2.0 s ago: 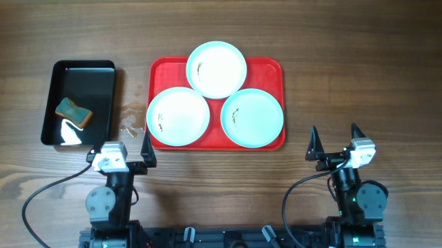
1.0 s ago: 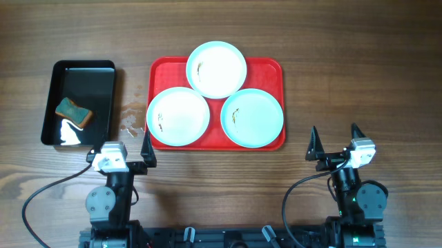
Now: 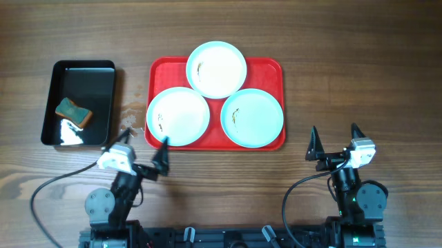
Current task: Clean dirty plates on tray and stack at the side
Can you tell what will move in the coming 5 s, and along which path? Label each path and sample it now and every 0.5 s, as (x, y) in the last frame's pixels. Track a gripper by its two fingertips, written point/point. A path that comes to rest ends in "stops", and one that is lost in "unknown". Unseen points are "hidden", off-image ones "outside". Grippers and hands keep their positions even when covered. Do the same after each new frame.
green and orange sponge: (74, 113) (74, 113) hidden (74, 113) (74, 113) (76, 115) (76, 117) (77, 120) (78, 122) (78, 123) (78, 117)
robot's left gripper: (134, 129)/(168, 138) (171, 146)/(186, 185) (104, 102)/(135, 88) (82, 97)/(113, 76) (55, 113)/(71, 93) (76, 125)/(89, 109) (75, 129)/(92, 108) (75, 118)/(76, 117) (72, 127)/(81, 118) (74, 127)/(79, 122) (79, 117)/(79, 117)

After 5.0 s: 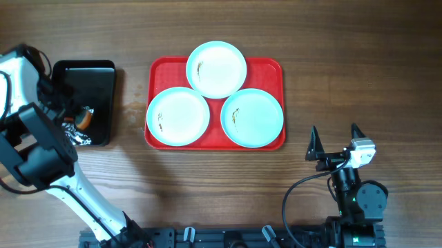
green and orange sponge: (78, 117) (82, 89) (88, 94) (78, 78) (69, 68) (83, 76) (71, 74) (68, 73) (78, 97) (77, 94) (76, 90)
robot's left gripper: (79, 117)/(79, 117) (82, 86)/(82, 86) (87, 89)/(87, 89) (89, 98)/(89, 98) (58, 60)/(58, 59) (79, 76)/(79, 76) (85, 89)/(85, 89) (64, 52)/(64, 52) (78, 95)/(78, 95) (70, 86)/(70, 86) (52, 58)/(52, 58)

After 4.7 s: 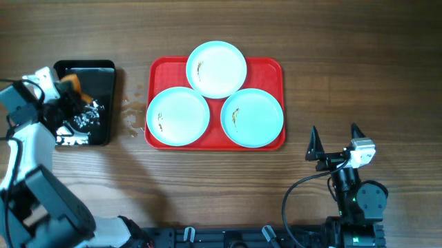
green and orange sponge: (75, 89) (76, 91) (77, 94) (71, 89) (64, 81) (63, 84) (66, 87) (55, 94) stops
robot's left gripper: (78, 93)/(78, 93) (82, 99)/(82, 99) (51, 67)/(51, 67) (72, 92)/(73, 92) (63, 83)/(63, 83) (65, 85)/(65, 85) (74, 98)/(74, 98) (55, 99)/(55, 99) stops
robot's right gripper: (314, 127)/(351, 124) (314, 127)/(351, 124) (314, 127)/(351, 124) (314, 127)/(351, 124) (314, 127)/(351, 124) (314, 127)/(351, 124) (314, 127)/(351, 124) (295, 143)/(305, 130) (284, 114)/(311, 108) (207, 94)/(226, 89) (203, 111)/(213, 108)

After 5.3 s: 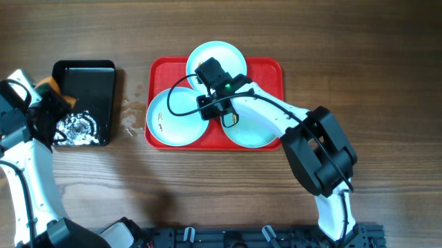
green and orange sponge: (56, 92) (120, 86) (166, 109) (178, 118) (165, 118) (169, 112) (172, 114) (151, 94) (122, 78) (113, 80) (114, 81)
light blue plate: (178, 116) (178, 118) (176, 120) (178, 118) (181, 116) (182, 117) (182, 118) (184, 117) (194, 98) (197, 82) (198, 79)
robot's left gripper: (59, 98)/(59, 98) (123, 90)/(123, 90) (182, 116)/(183, 116) (175, 122)/(175, 122) (160, 122)/(160, 122) (164, 103)/(164, 103) (182, 114)/(182, 114) (146, 102)/(146, 102) (114, 86)/(114, 86) (114, 91)/(114, 91) (114, 91)/(114, 91)
robot's right gripper: (207, 110)/(209, 110) (207, 110)/(208, 110) (205, 115)/(205, 115) (210, 111)/(211, 111) (212, 112)/(212, 112) (213, 112)/(213, 112) (213, 112)/(213, 112) (214, 113)/(214, 113) (226, 80)/(226, 80) (214, 71)/(214, 71) (220, 73)/(220, 73)

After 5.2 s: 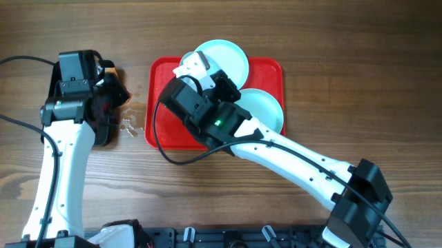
green and orange sponge: (114, 81) (115, 81) (115, 83) (116, 83) (116, 83) (127, 86) (140, 89) (148, 84) (172, 97) (187, 110) (173, 116)
light blue plate: (201, 79) (193, 97) (237, 84) (288, 76) (325, 86) (333, 91) stops
light blue plate: (218, 68) (218, 68) (218, 68) (218, 68) (218, 68) (218, 68) (214, 71) (192, 87) (189, 106) (185, 110) (181, 113)
robot's left gripper: (116, 91)/(116, 91) (117, 90)/(118, 90) (118, 91)/(118, 91) (118, 92)/(118, 92) (118, 92)/(118, 92) (138, 93)/(138, 93) (139, 94)/(139, 94) (150, 88)/(150, 88) (174, 98)/(174, 98) (187, 110)/(187, 110) (168, 121)/(168, 121)
robot's right gripper: (221, 73)/(221, 73) (219, 81)/(220, 81) (259, 70)/(259, 70) (349, 86)/(349, 87) (328, 78)/(341, 88) (237, 72)/(262, 72) (244, 73)/(251, 74) (220, 85)/(221, 85) (219, 104)/(220, 104) (214, 104)/(214, 104) (211, 106)/(211, 106)

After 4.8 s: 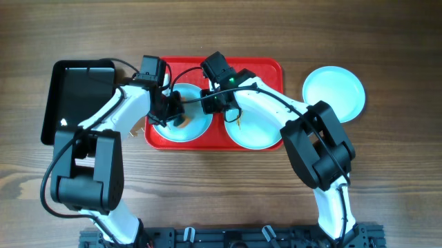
green and orange sponge: (180, 114) (163, 118) (183, 110) hidden hidden (165, 103) (166, 103) (166, 103) (167, 101) (167, 99) (173, 98)
light blue plate: (182, 112) (180, 114) (181, 113) (183, 110) (195, 92) (235, 51) (250, 51) (300, 67) (332, 80) (334, 94) (334, 94)
robot's left gripper: (179, 115)/(179, 115) (154, 120)/(154, 120) (183, 111)/(183, 111) (152, 121)/(152, 121) (141, 103)/(141, 103) (162, 102)/(162, 102) (165, 101)/(165, 101) (165, 101)/(165, 101) (165, 100)/(165, 100) (166, 99)/(166, 99) (171, 100)/(171, 100)
robot's right gripper: (211, 106)/(211, 106) (209, 108)/(209, 107) (210, 106)/(210, 106) (208, 107)/(208, 107) (220, 81)/(220, 81) (261, 38)/(261, 38) (255, 53)/(255, 53) (314, 72)/(315, 72) (358, 93)/(362, 96) (328, 78)/(355, 95) (283, 112)/(303, 118)

